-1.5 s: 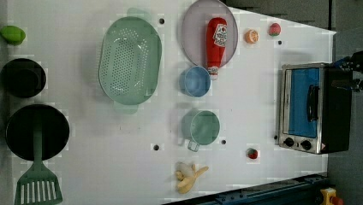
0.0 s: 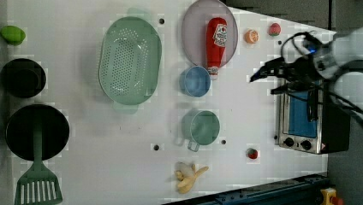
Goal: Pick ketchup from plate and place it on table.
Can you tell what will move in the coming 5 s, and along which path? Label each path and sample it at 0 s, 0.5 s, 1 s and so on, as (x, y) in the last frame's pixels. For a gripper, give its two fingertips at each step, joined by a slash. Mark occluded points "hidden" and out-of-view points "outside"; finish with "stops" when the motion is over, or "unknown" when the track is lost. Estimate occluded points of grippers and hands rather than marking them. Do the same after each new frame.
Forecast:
red ketchup bottle: (216, 45) (216, 45) (216, 45) (216, 45) (219, 44) (222, 39) (253, 33) (290, 44) (281, 81) (254, 113) (246, 117)
black robot gripper: (250, 81)/(271, 92) (234, 69)/(254, 77) (217, 58)/(236, 63) (203, 52)/(223, 55) (206, 46)/(221, 49) (209, 42)/(223, 45) (238, 35)/(252, 39) (275, 43)/(288, 47) (267, 81)/(280, 84) (242, 112)/(255, 114) (256, 102)/(271, 111)

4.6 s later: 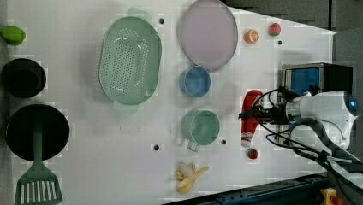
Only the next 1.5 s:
red ketchup bottle: (251, 116) (245, 117) (239, 117) (234, 118)
black robot gripper: (239, 116)/(252, 118) (258, 101)/(273, 110) (278, 86)/(294, 102) (295, 72)/(313, 96)

